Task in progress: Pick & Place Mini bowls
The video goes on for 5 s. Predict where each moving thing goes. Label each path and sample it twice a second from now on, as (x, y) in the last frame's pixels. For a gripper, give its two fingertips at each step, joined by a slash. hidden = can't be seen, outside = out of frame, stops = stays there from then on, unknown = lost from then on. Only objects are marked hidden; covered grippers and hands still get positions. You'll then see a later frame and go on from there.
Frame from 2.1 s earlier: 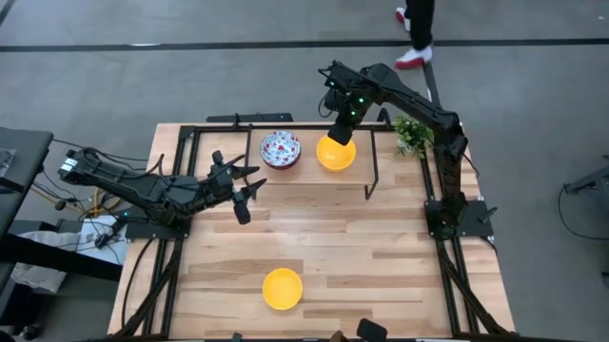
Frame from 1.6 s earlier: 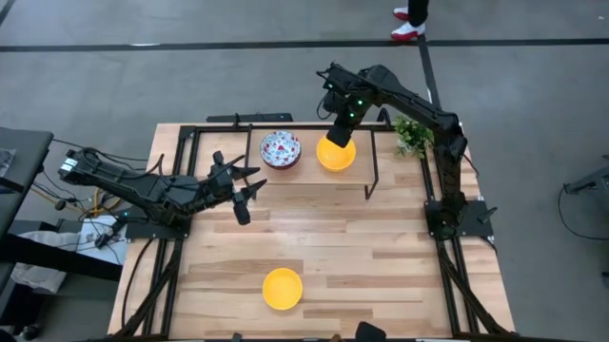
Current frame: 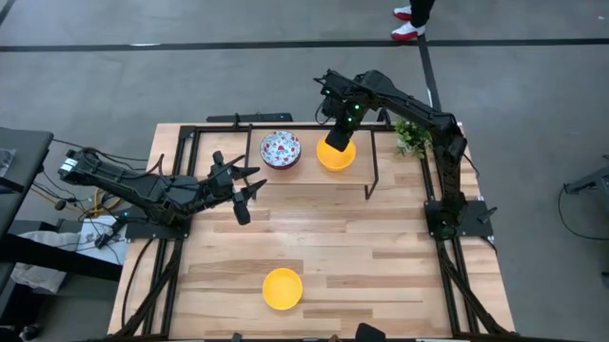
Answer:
yellow mini bowl: (283, 289) (283, 289) (283, 289) (283, 289) (283, 289) (283, 289) (283, 289) (283, 289) (285, 293) (289, 272) (293, 252)
robot's left gripper: (262, 169)/(267, 179) (265, 183)/(269, 194) (272, 236)/(273, 247) (260, 268)/(263, 276) (260, 269)/(264, 276) (260, 270)/(265, 276) (258, 275)/(264, 279) (261, 284)/(268, 288) (266, 279)/(272, 283) stops
robot's right gripper: (338, 137)/(338, 137) (353, 131)/(353, 131) (402, 142)/(402, 142) (404, 168)/(404, 168) (406, 180)/(406, 180) (414, 185)/(414, 185) (399, 193)/(399, 193) stops

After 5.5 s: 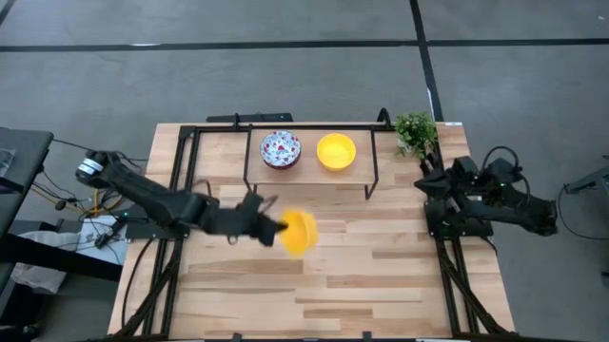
yellow mini bowl: (298, 232) (316, 163) (323, 106) (316, 89) (318, 90) (319, 90) (320, 92) (322, 91) (324, 90) (324, 95) (325, 107)
robot's left gripper: (287, 228)/(287, 228) (313, 148)/(313, 148) (303, 90)/(304, 90) (300, 77)/(300, 77) (302, 77)/(302, 77) (303, 77)/(303, 77) (307, 79)/(307, 80) (309, 82)/(309, 82) (309, 82)/(309, 83) (311, 82)/(317, 92) (276, 64)/(288, 81)
robot's right gripper: (414, 184)/(414, 184) (396, 172)/(396, 172) (367, 132)/(367, 132) (341, 108)/(343, 105) (334, 102)/(339, 97) (335, 98)/(340, 93) (335, 99)/(340, 95) (338, 96)/(343, 92) (343, 91)/(343, 90) stops

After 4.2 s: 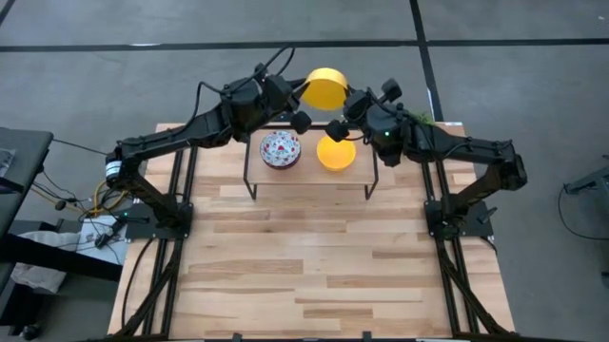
yellow mini bowl: (324, 89) (324, 99) (325, 112) (334, 127) (339, 139) (339, 142) (338, 143) (336, 146) stops
robot's left gripper: (309, 82)/(311, 84) (304, 76)/(314, 91) (262, 78)/(273, 94) (242, 117)/(249, 133) (249, 148)/(252, 163) (238, 168)/(238, 184) (235, 174)/(234, 190) stops
robot's right gripper: (344, 90)/(344, 89) (342, 89)/(342, 89) (341, 97)/(341, 97) (347, 114)/(347, 114) (350, 128)/(350, 128) (349, 129)/(349, 129) (347, 129)/(347, 129) (345, 133)/(345, 133) (345, 134)/(345, 134) (345, 135)/(346, 133) (345, 128)/(348, 125)

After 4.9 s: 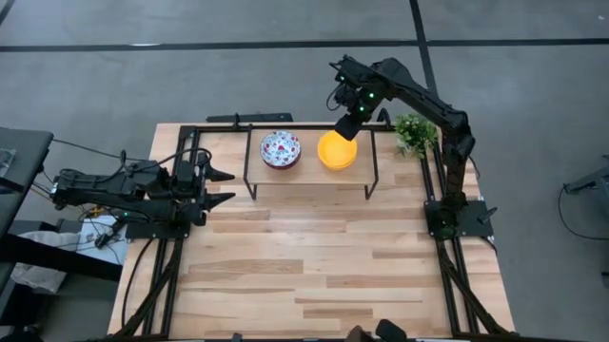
robot's left gripper: (237, 178)/(236, 194) (237, 178)/(236, 194) (237, 178)/(236, 194) (237, 178)/(236, 194) (237, 178)/(236, 194) (237, 178)/(236, 194) (232, 178)/(231, 194) (229, 182)/(228, 197) (230, 186)/(228, 200) (231, 186)/(229, 201) (235, 193)/(232, 208)
robot's right gripper: (347, 131)/(349, 128) (345, 129)/(345, 129) (347, 141)/(347, 141) (346, 139)/(346, 139) (344, 146)/(344, 146) (341, 144)/(341, 144) (366, 121)/(366, 121) (385, 140)/(385, 140) (389, 168)/(389, 168) (393, 178)/(393, 178) (389, 179)/(389, 179)

